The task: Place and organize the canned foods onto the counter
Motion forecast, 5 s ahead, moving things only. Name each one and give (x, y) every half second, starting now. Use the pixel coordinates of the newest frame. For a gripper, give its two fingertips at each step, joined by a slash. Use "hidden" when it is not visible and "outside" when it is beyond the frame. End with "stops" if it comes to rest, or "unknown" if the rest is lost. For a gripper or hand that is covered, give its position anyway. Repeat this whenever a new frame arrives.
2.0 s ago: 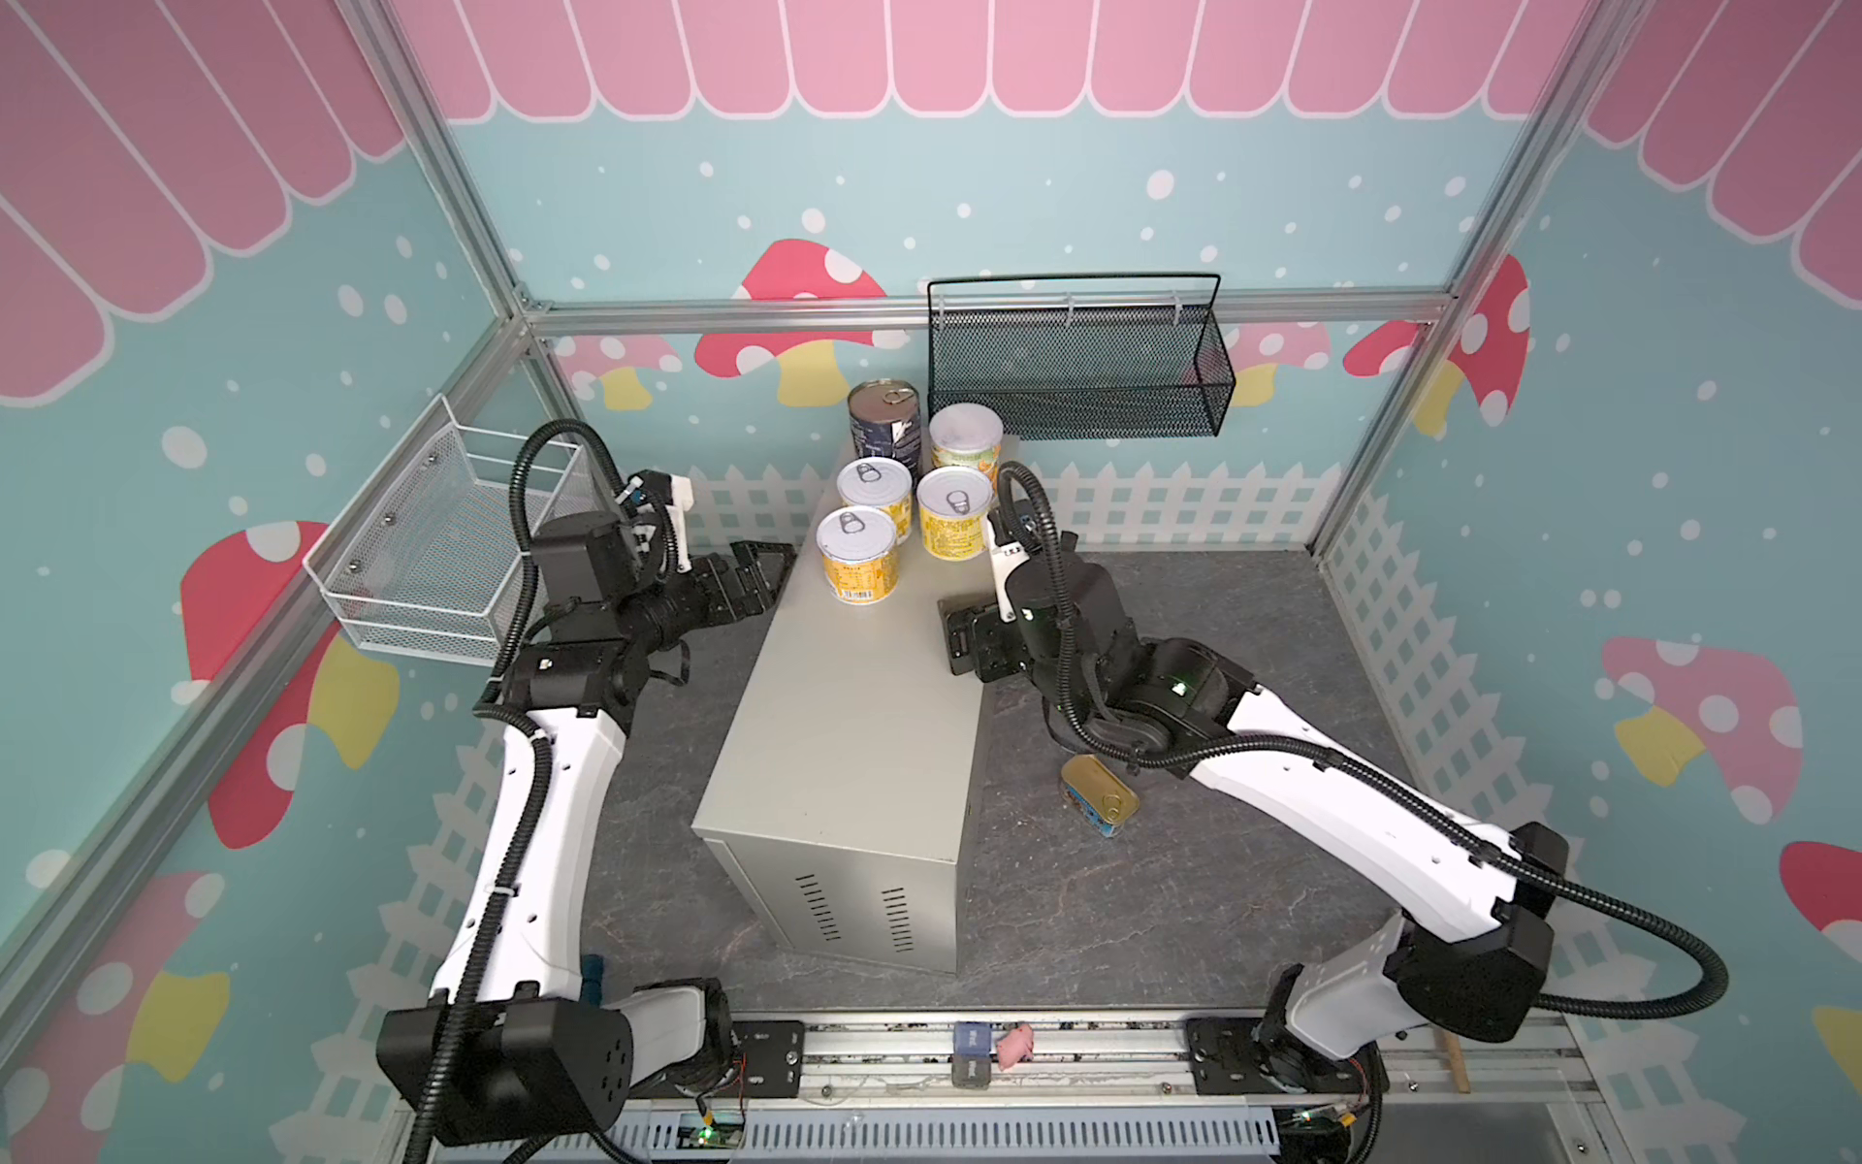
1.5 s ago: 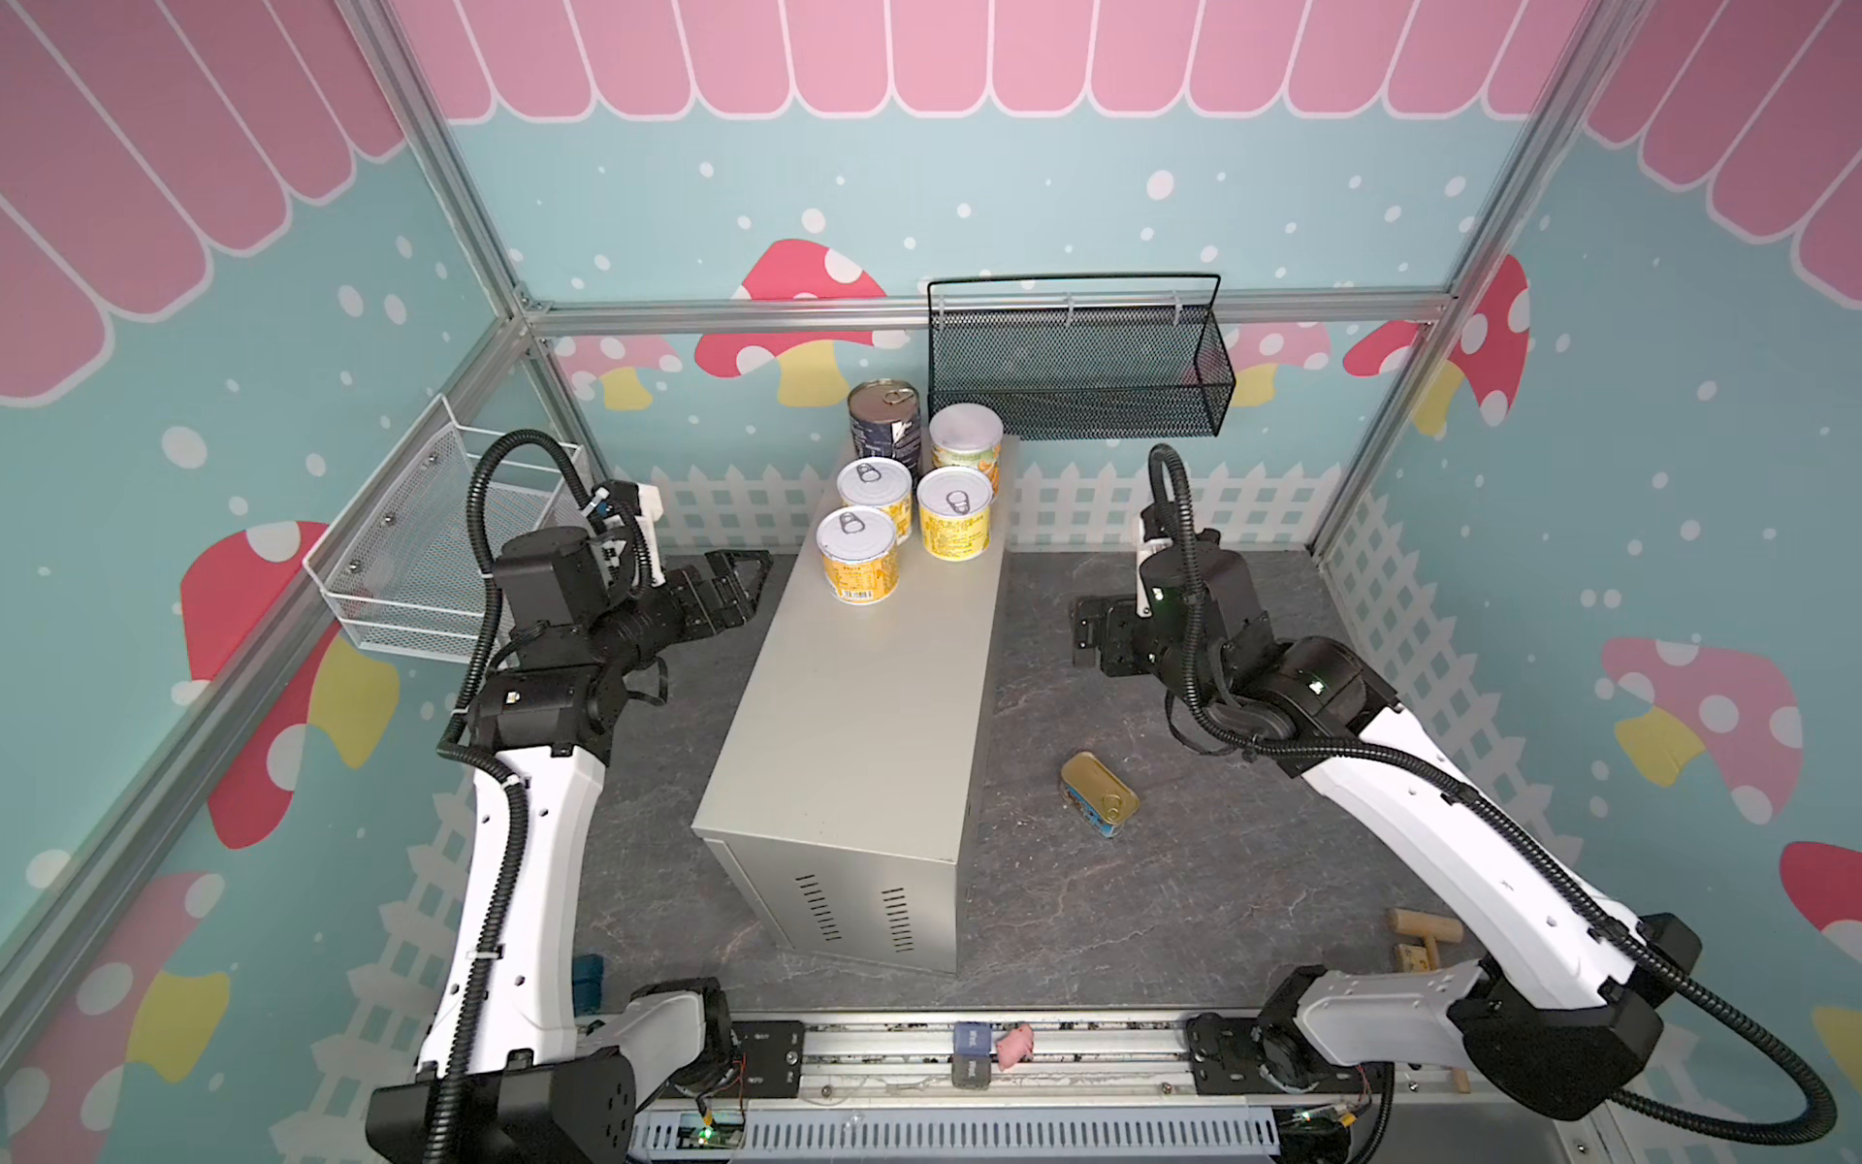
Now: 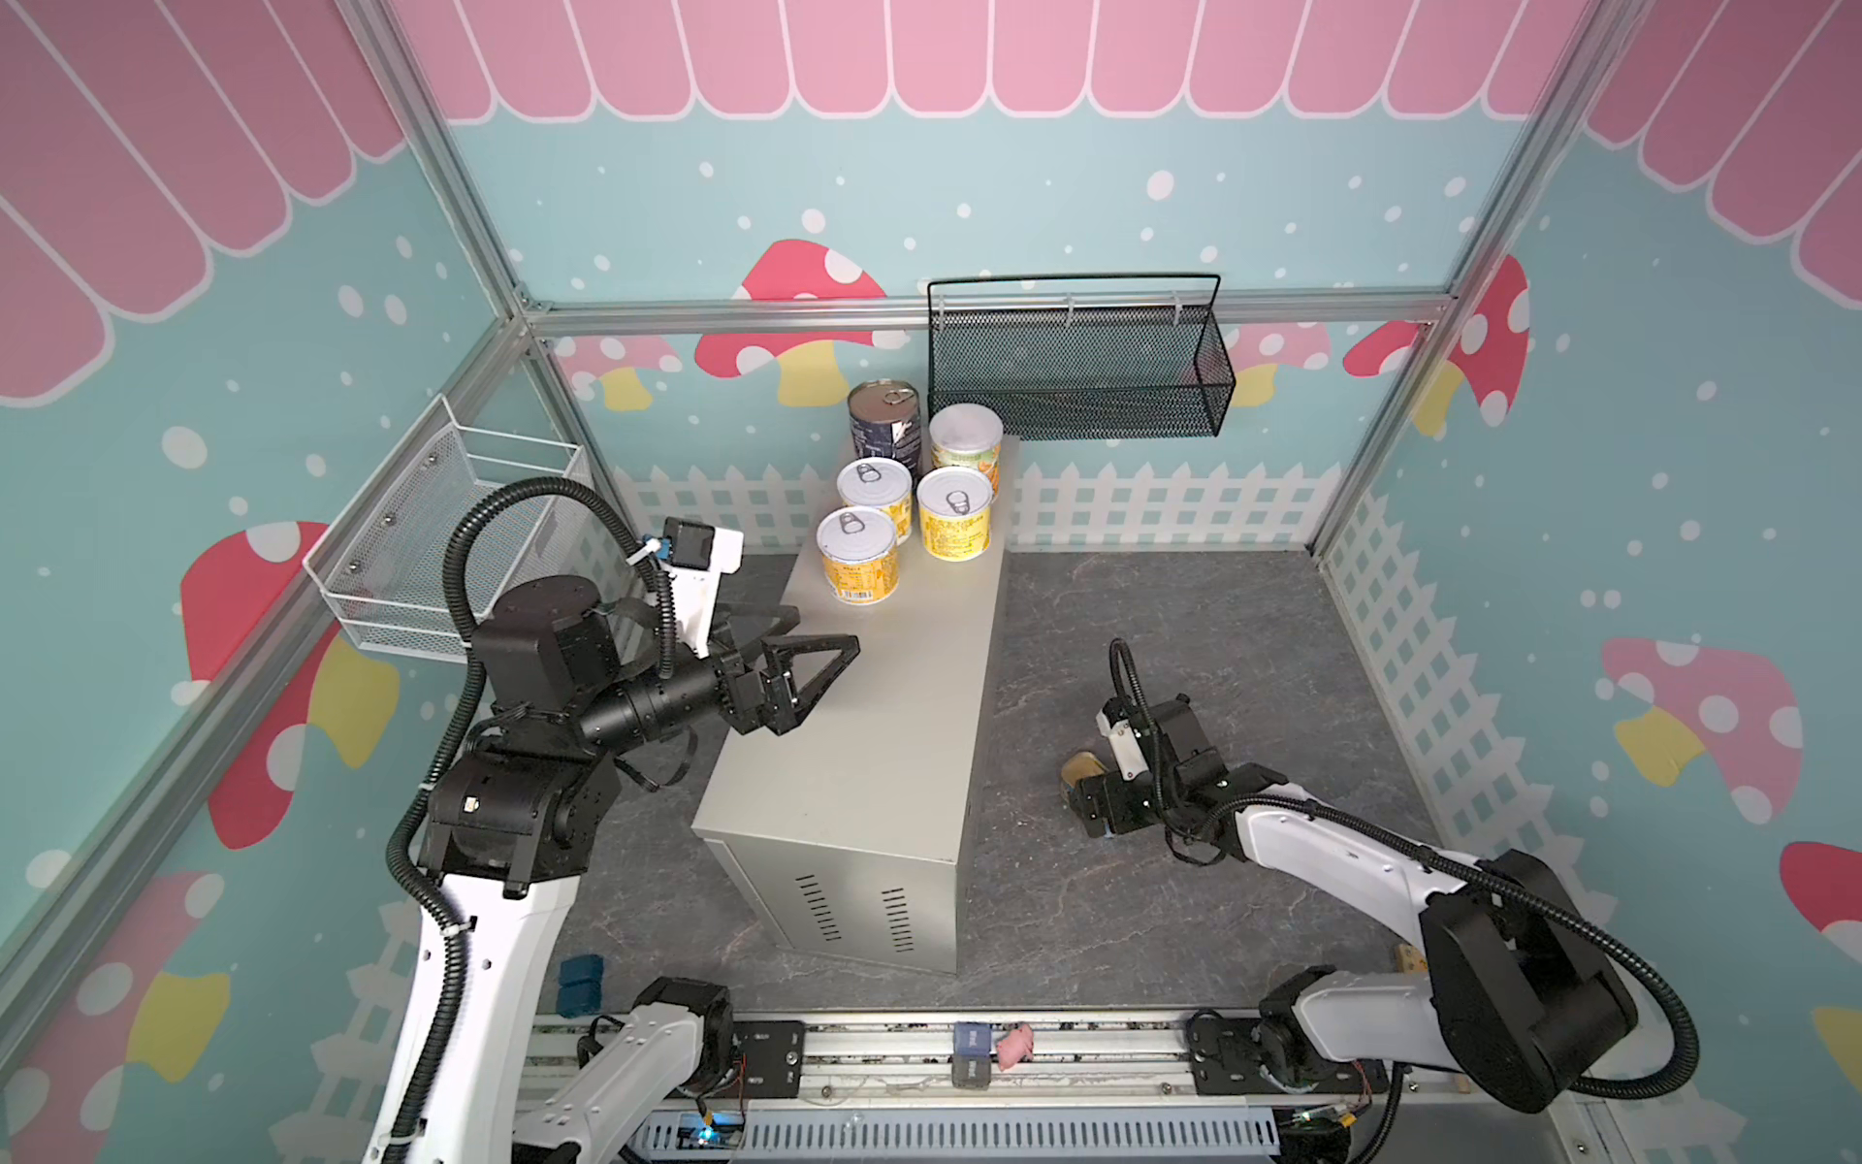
gold rectangular tin with blue label: (1097, 792) (1098, 790) (1099, 789) (1102, 783) (1093, 710) (1075, 618) (1036, 589) (992, 587) (957, 585) stops
robot's left gripper: (800, 616)/(855, 645) (923, 683)/(965, 747) (1008, 707)/(1058, 785) (1015, 690)/(1072, 773) (970, 669)/(1033, 755) (846, 633)/(921, 711) (816, 630)/(891, 696) (818, 625)/(890, 689) (825, 622)/(894, 683) (807, 613)/(879, 667) (793, 607)/(868, 658)
robot's right gripper: (1072, 802)/(1133, 786) (1078, 807)/(1132, 793) (1073, 810)/(1116, 797) (1077, 806)/(1110, 795) (1078, 740)/(1111, 721) (1064, 639)/(1095, 609) (1021, 593)/(1044, 556) (969, 611)/(989, 571) (949, 598)/(972, 554) (956, 613)/(994, 550) (979, 621)/(1023, 562)

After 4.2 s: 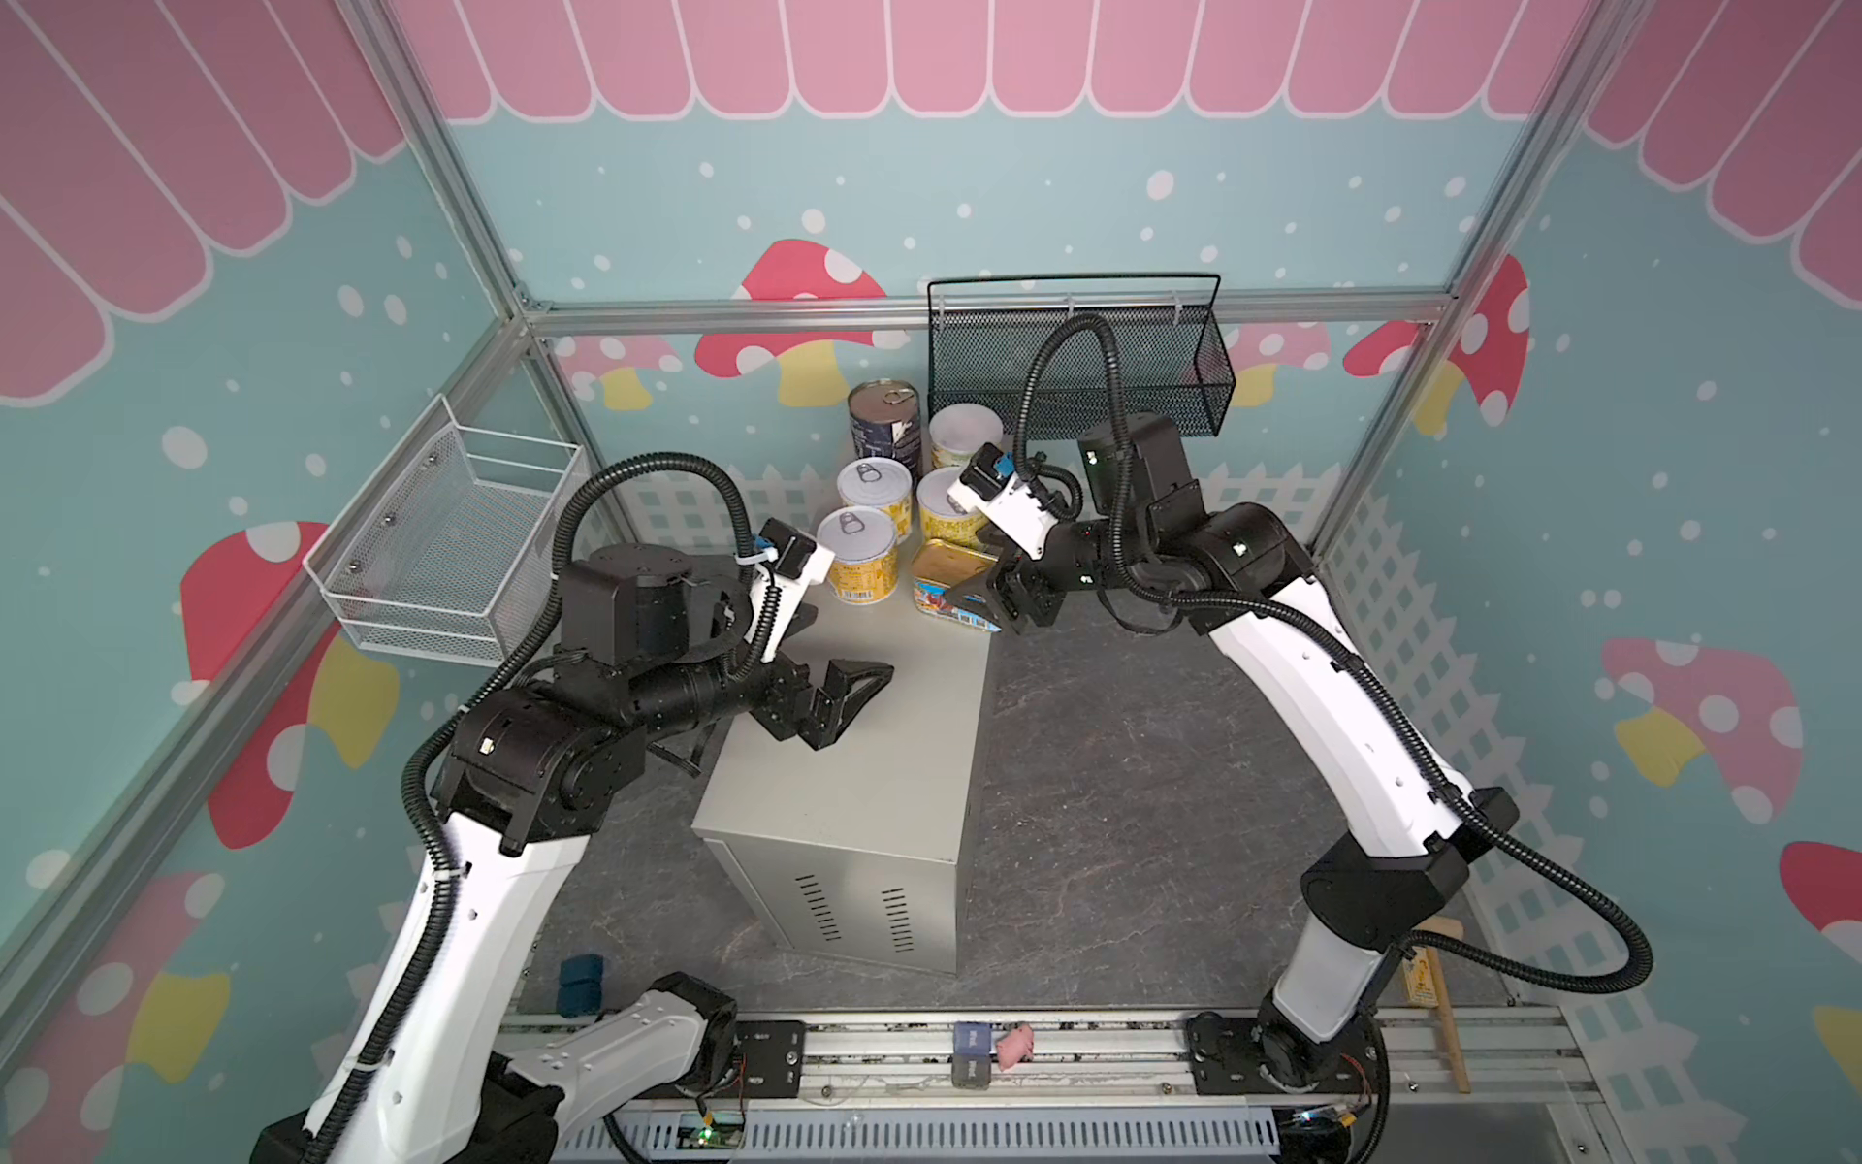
robot's left gripper: (818, 616)/(889, 673) (802, 609)/(876, 663) (788, 609)/(864, 659) (757, 599)/(839, 639) stops
robot's right gripper: (947, 596)/(979, 540) (967, 625)/(1009, 561) (978, 613)/(1018, 561) (973, 600)/(1006, 557) (962, 589)/(993, 550) (976, 585)/(1022, 533) (995, 582)/(1043, 529) (1014, 563)/(1073, 515) (1015, 569)/(1075, 523) (1007, 598)/(1049, 526) (983, 589)/(1017, 518)

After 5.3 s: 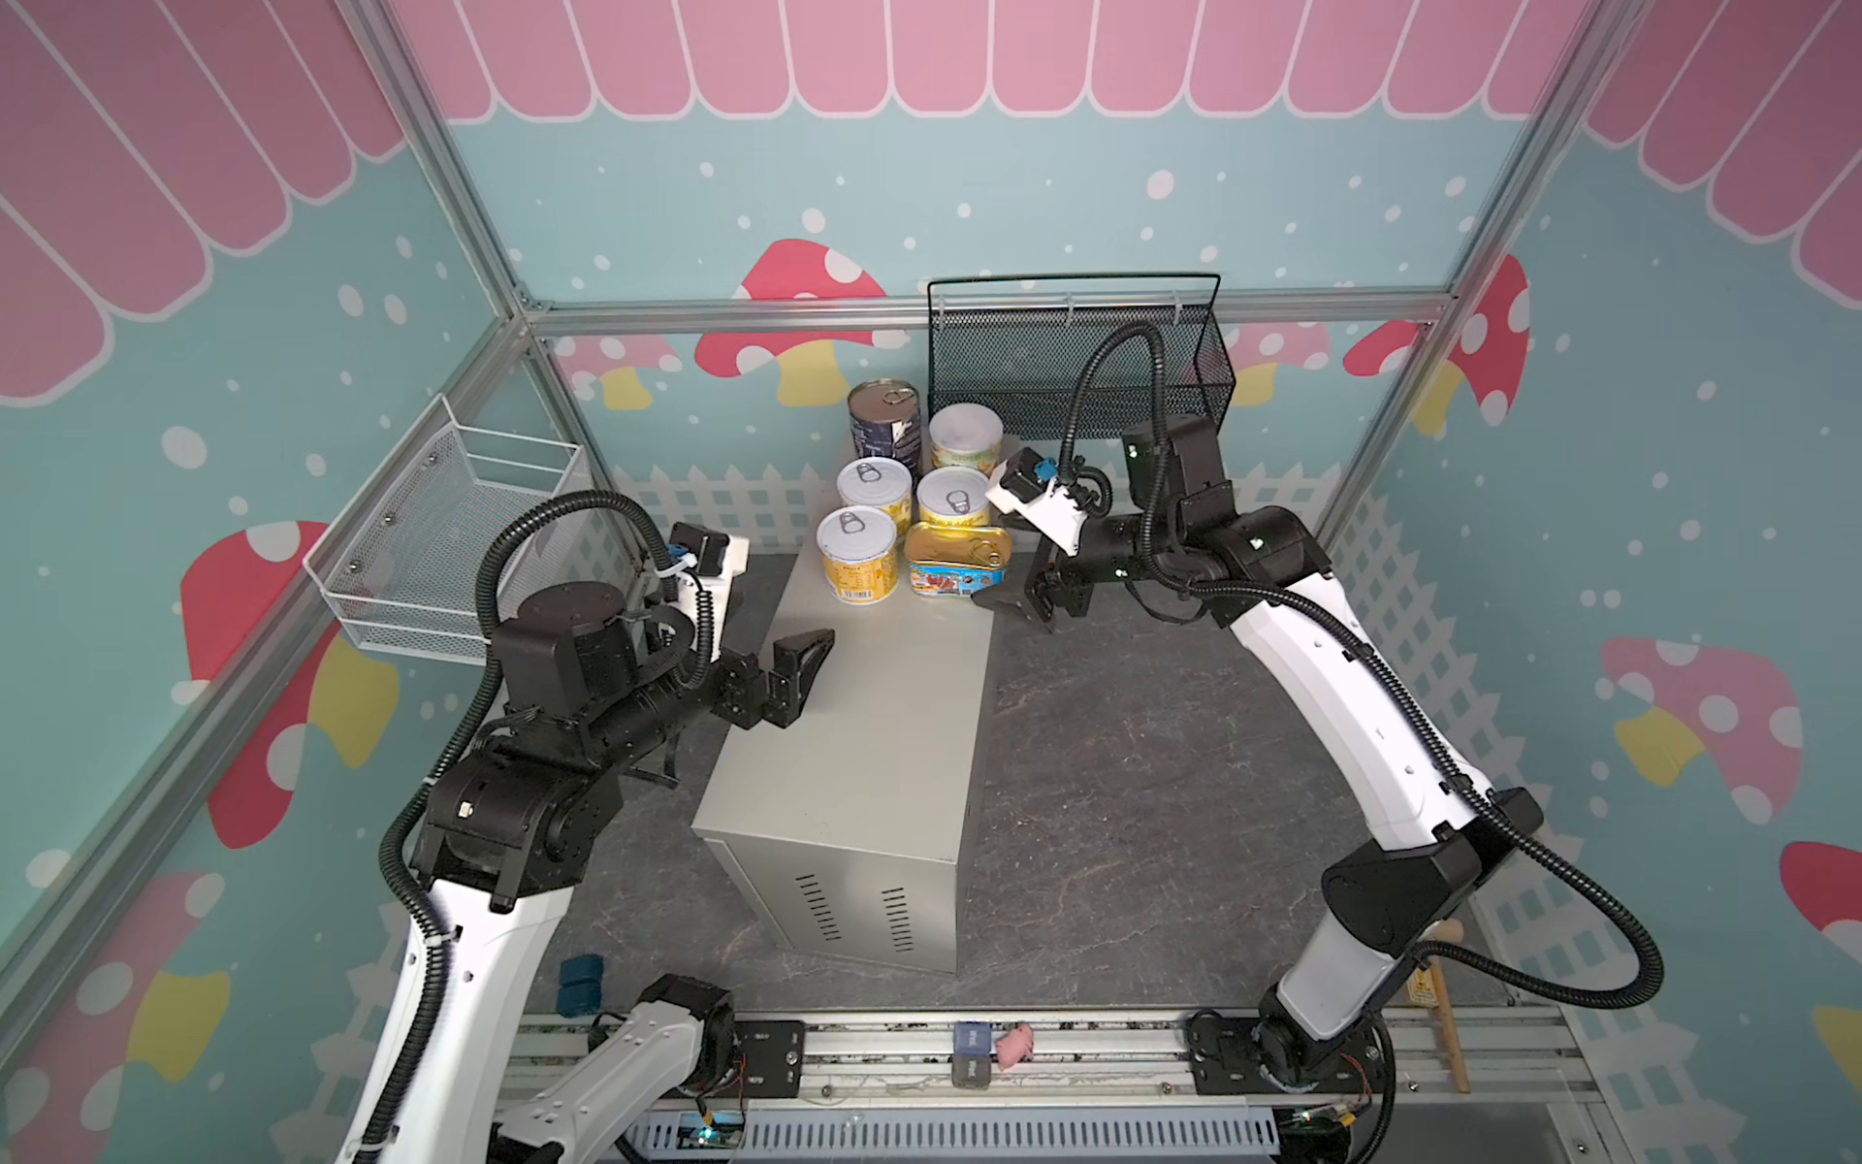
gold rectangular tin with blue label: (957, 562) (941, 584) (925, 599) (925, 599) (925, 599) (927, 599) (937, 602) (938, 612) stops
robot's left gripper: (744, 599)/(830, 636) (744, 599)/(830, 635) (745, 597)/(830, 634) (746, 596)/(831, 633) (746, 596)/(831, 632) (745, 596)/(830, 633) (744, 596)/(830, 633) (752, 595)/(836, 632) (772, 595)/(850, 632) (801, 596)/(880, 628) (815, 592)/(897, 621)
robot's right gripper: (975, 597)/(1001, 525) (971, 634)/(989, 562) (967, 647)/(991, 567) (935, 556)/(986, 503) (936, 559)/(970, 536) (934, 567)/(964, 550) (946, 567)/(974, 553) (948, 602)/(977, 585) (987, 615)/(1038, 586) (969, 647)/(1021, 614) (963, 650)/(1014, 614)

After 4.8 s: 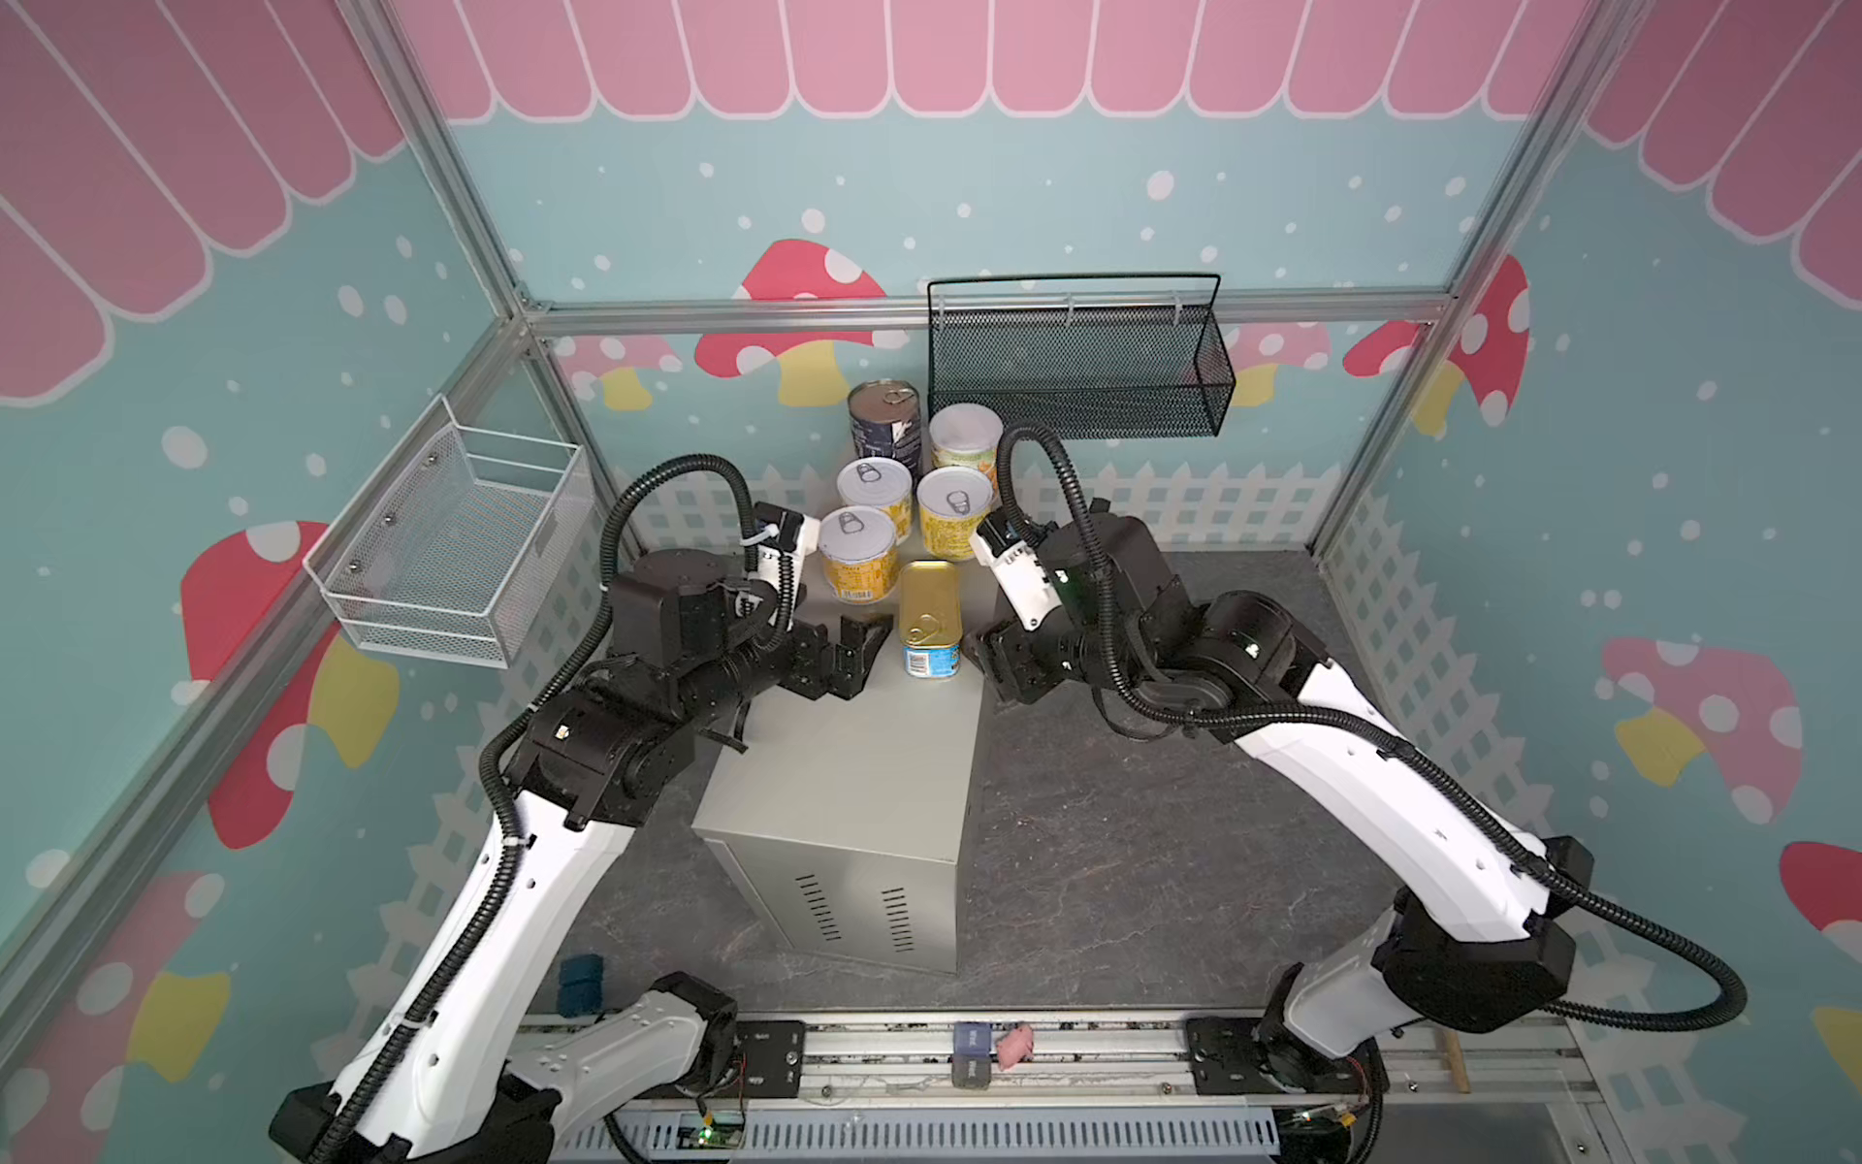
gold rectangular tin with blue label: (931, 617) (933, 617) (934, 617) (934, 617) (934, 614) (937, 605) (939, 596) (940, 588) stops
robot's left gripper: (807, 591)/(889, 620) (825, 594)/(906, 623) (797, 587)/(884, 615) (777, 610)/(863, 654) (779, 614)/(863, 663) (777, 614)/(861, 663) (777, 614)/(861, 663) (777, 614)/(861, 663) (769, 611)/(855, 658) stops
robot's right gripper: (963, 644)/(1015, 610) (964, 655)/(1014, 618) (985, 678)/(1030, 638) (940, 692)/(978, 649) (926, 676)/(966, 640) (931, 662)/(971, 631) (924, 654)/(965, 624) (932, 643)/(971, 614) (936, 636)/(975, 608) (935, 636)/(979, 604) (1010, 616)/(1076, 577)

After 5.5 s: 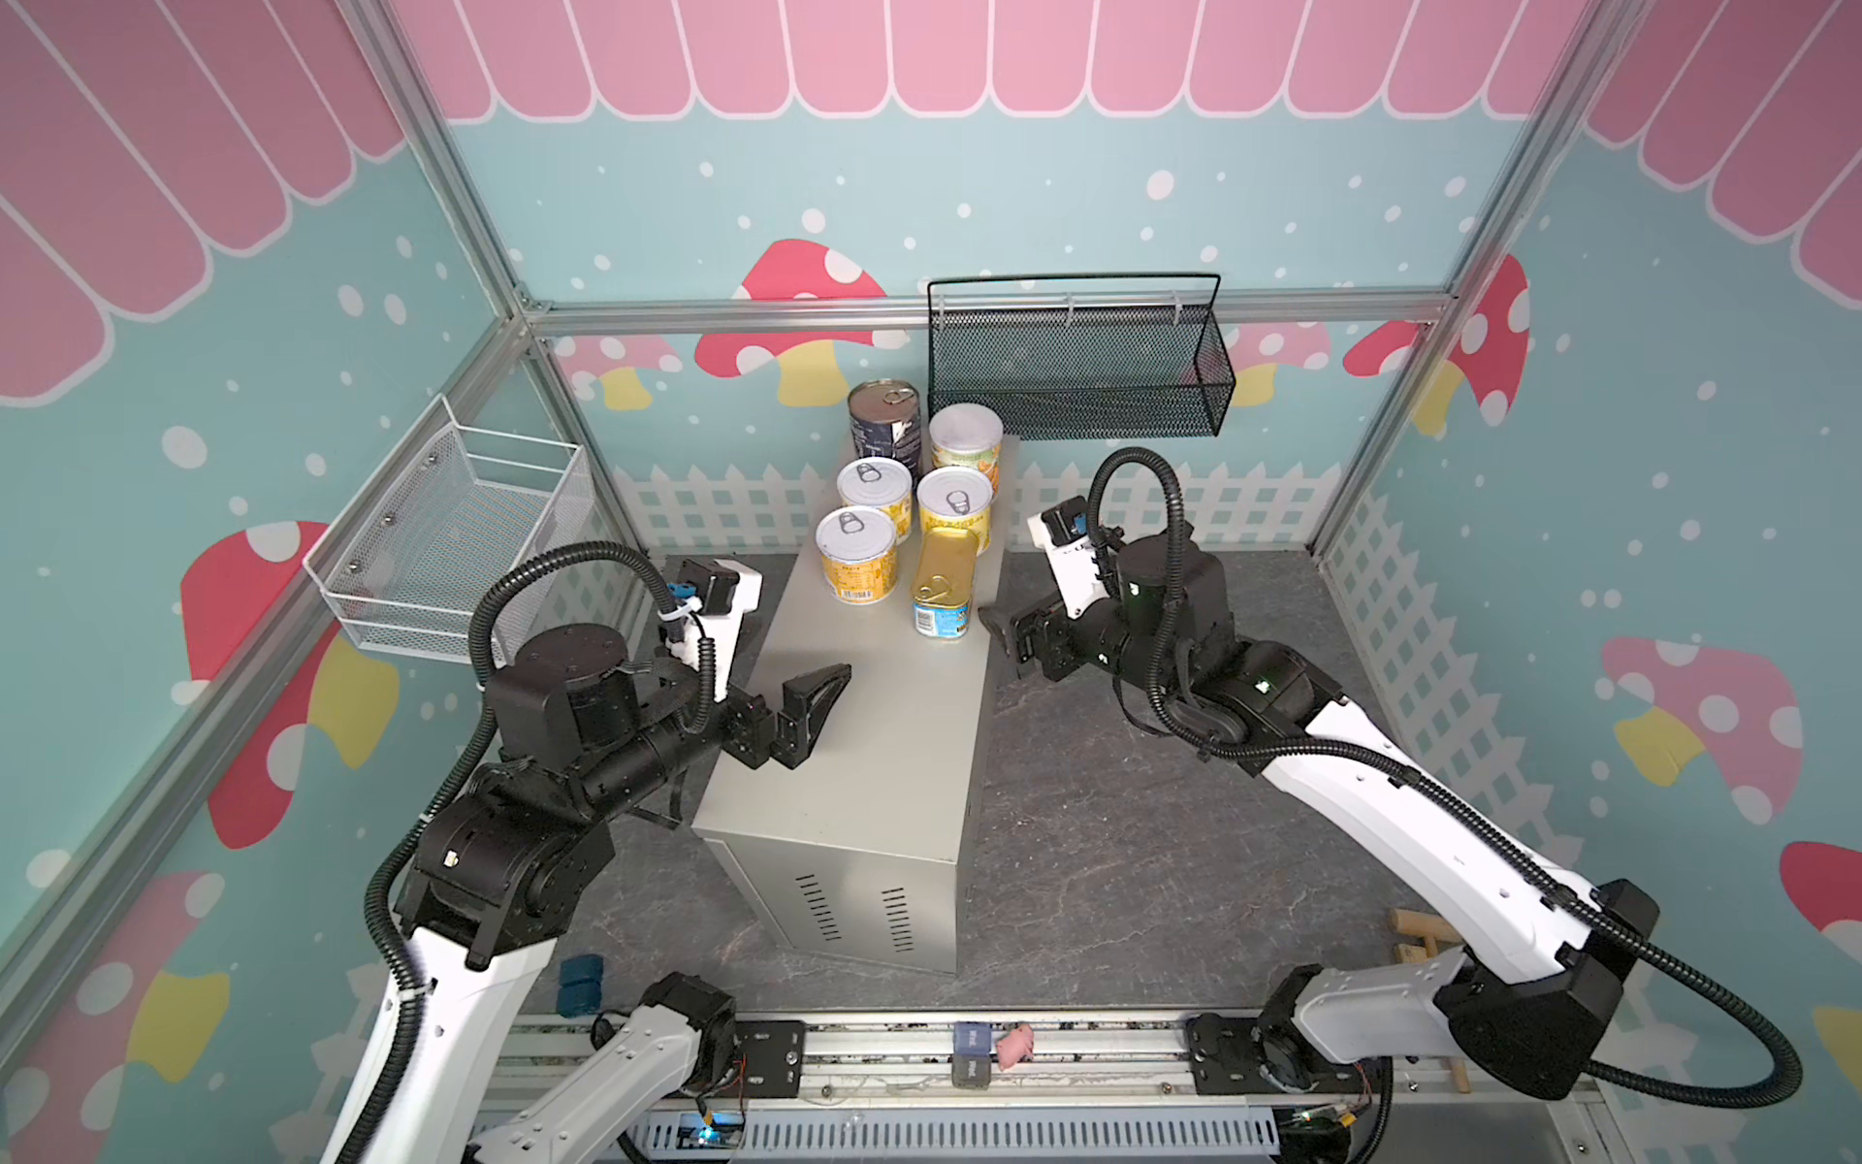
robot's left gripper: (764, 624)/(847, 671) (776, 627)/(856, 677) (776, 627)/(856, 677) (772, 613)/(855, 656) (691, 586)/(783, 585) (646, 642)/(733, 621) (648, 670)/(732, 646) (657, 685)/(738, 660) stops
robot's right gripper: (982, 612)/(1048, 575) (971, 609)/(1036, 571) (973, 606)/(1038, 570) (1084, 568)/(1167, 553) (1137, 614)/(1215, 599) (1063, 646)/(1112, 592) (1002, 639)/(1046, 583) (995, 624)/(1040, 568) (982, 617)/(1026, 563) stops

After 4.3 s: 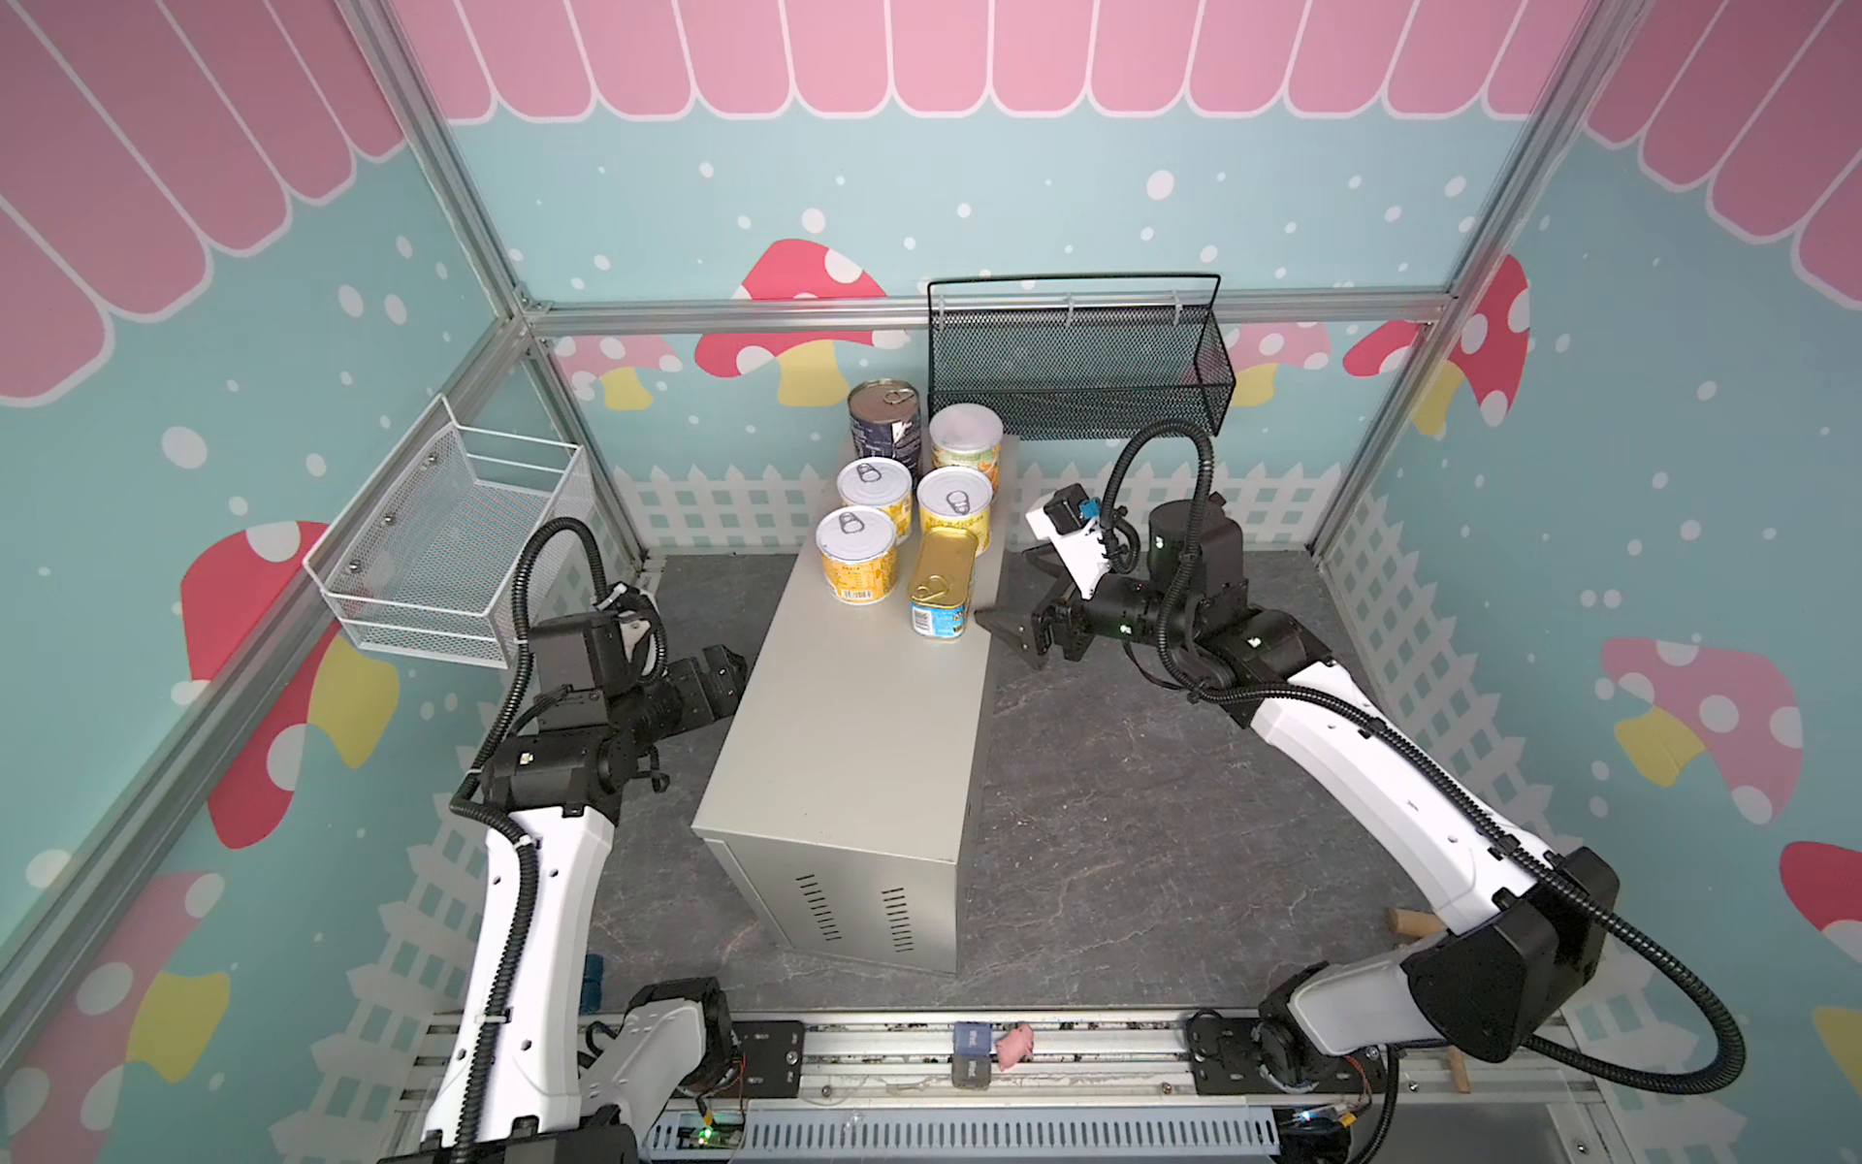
robot's left gripper: (663, 689)/(742, 663) (662, 689)/(741, 663) (662, 689)/(741, 663) (662, 689)/(741, 663) (662, 689)/(741, 663) (662, 689)/(741, 663) (673, 708)/(749, 687) (672, 728)/(747, 710) (696, 721)/(768, 708) (711, 702)/(783, 691) (696, 698)/(768, 683)
robot's right gripper: (977, 615)/(1022, 561) (973, 613)/(1018, 559) (969, 613)/(1013, 558) (969, 613)/(1013, 558) (968, 613)/(1012, 558) (968, 613)/(1013, 558) (1046, 602)/(1106, 551) (1136, 667)/(1208, 646) (1156, 707)/(1228, 691) (1198, 703)/(1275, 700) (1209, 701)/(1287, 704)

